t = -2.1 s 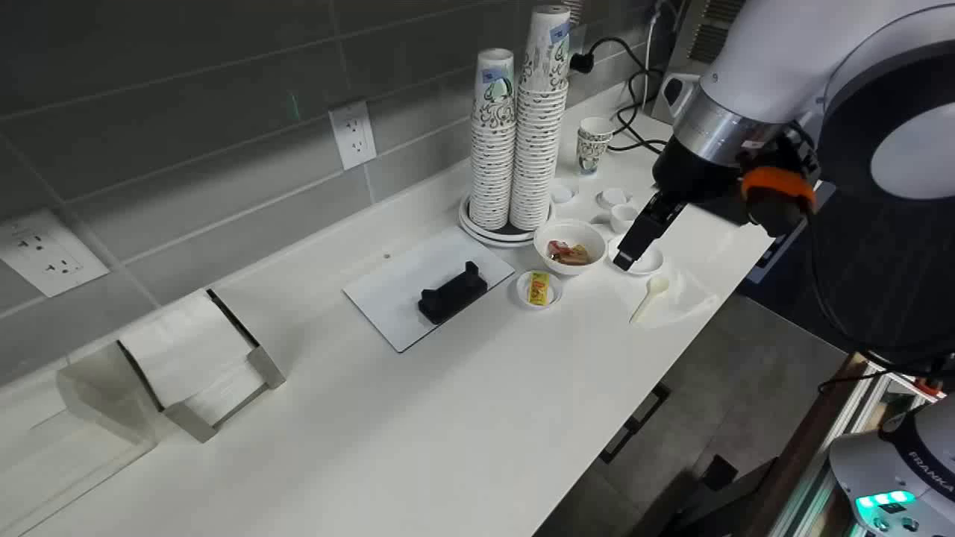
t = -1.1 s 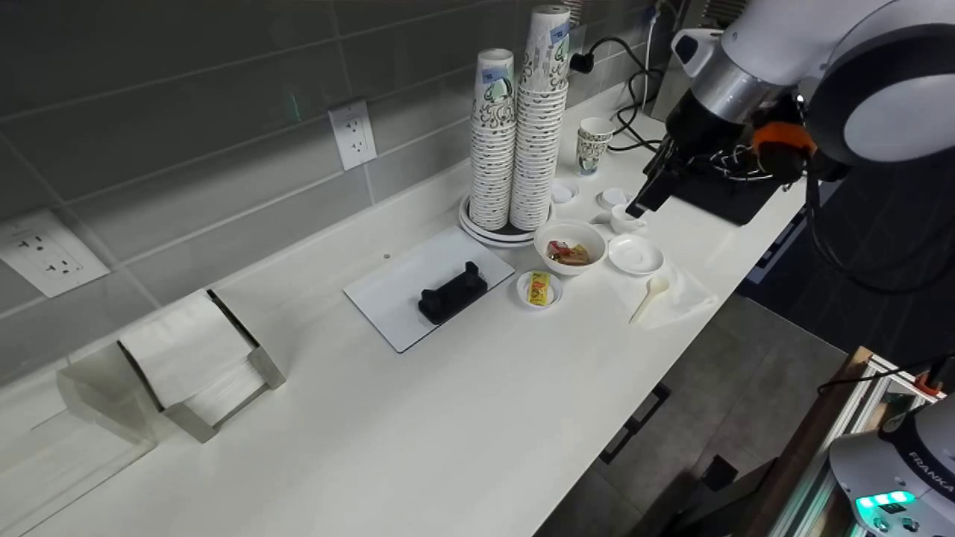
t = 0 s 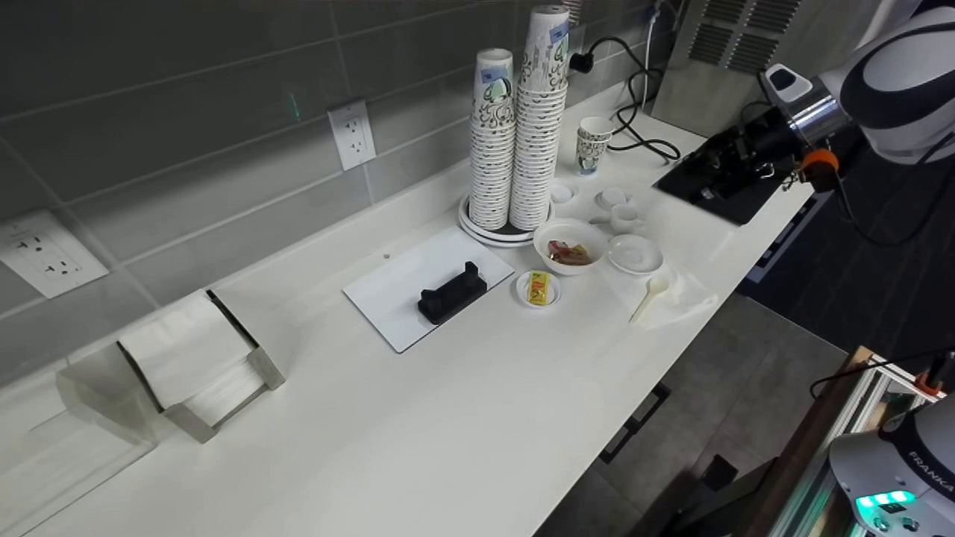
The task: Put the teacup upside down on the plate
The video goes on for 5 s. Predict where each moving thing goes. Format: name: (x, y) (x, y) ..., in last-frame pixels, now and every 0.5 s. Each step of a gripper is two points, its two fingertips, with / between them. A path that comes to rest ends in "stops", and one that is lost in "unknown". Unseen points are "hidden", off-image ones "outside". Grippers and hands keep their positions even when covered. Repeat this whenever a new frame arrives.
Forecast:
gripper: (685, 173)/(689, 199) (680, 168)/(682, 197) (669, 184)/(664, 211) (658, 203)/(655, 230) (647, 199)/(642, 222) (637, 204)/(633, 221) (638, 207)/(633, 224) (641, 208)/(636, 226) (639, 213)/(635, 229) (636, 219)/(634, 229) (637, 222)/(636, 224)

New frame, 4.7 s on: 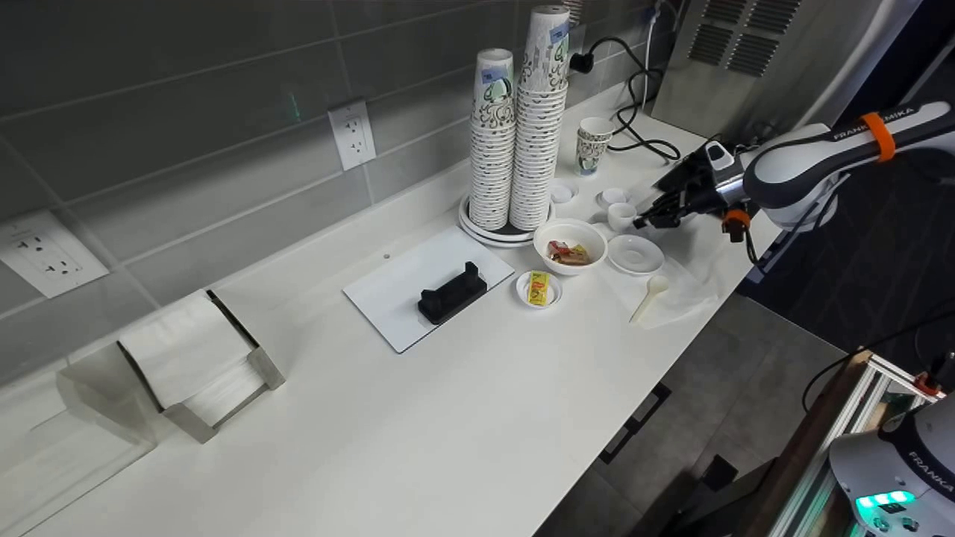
white teacup: (622, 218) (624, 215) (630, 201) (654, 205) (664, 207) (661, 228) (668, 228) (676, 226) (678, 225) (651, 231) (640, 230)
gripper: (636, 222)/(635, 226) (637, 220)/(637, 222) (643, 204)/(643, 206) (675, 209)/(677, 209) (684, 210)/(684, 209) (682, 228)/(681, 227) (694, 233)/(693, 231) (699, 235)/(697, 232) (703, 222)/(701, 218) (670, 226)/(666, 223) (657, 220)/(652, 216)

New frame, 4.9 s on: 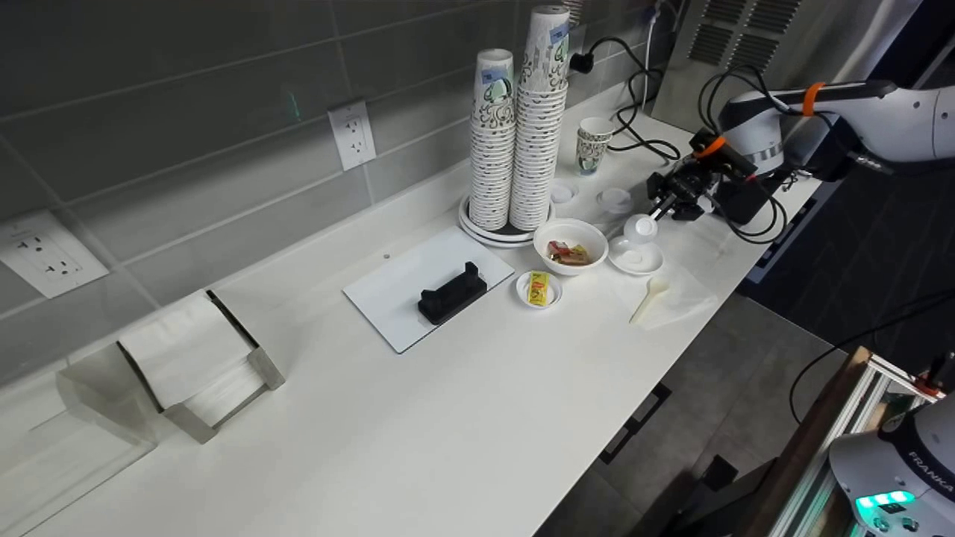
white teacup: (640, 230) (637, 231) (635, 233) (636, 241) (639, 247) stops
gripper: (658, 221)/(654, 217) (646, 221)/(642, 218) (647, 221)/(642, 218) (648, 229)/(643, 227) (649, 235)/(645, 233) (650, 236)/(645, 235) (646, 236)/(642, 235) (640, 237)/(635, 235) (644, 242)/(629, 237) (644, 243)/(630, 239) (671, 231)/(636, 219)

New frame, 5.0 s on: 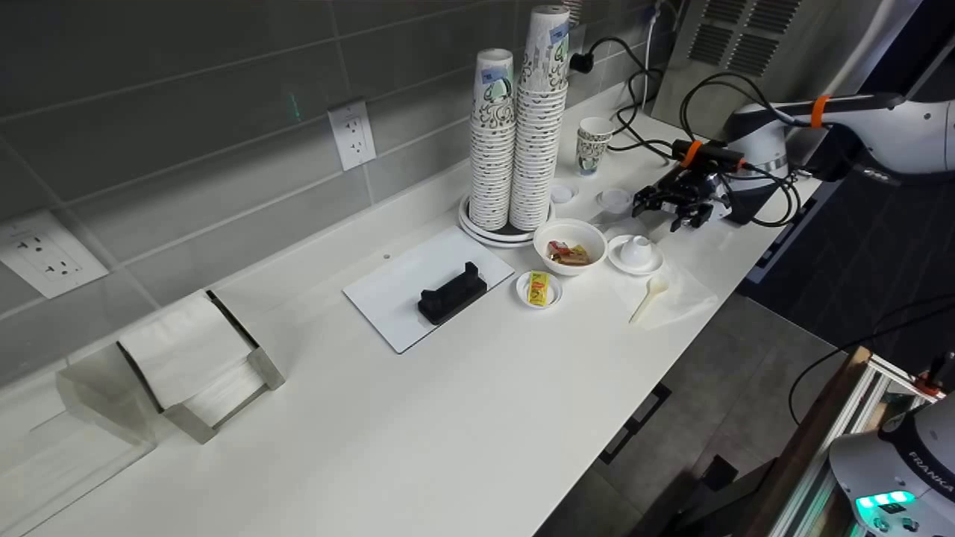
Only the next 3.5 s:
gripper: (671, 231)/(636, 219) (711, 223)/(664, 209) (729, 239)/(676, 229) (776, 247)/(718, 244) (841, 257)/(784, 263) (846, 257)/(789, 265) (821, 240)/(774, 251) (822, 206)/(785, 228)

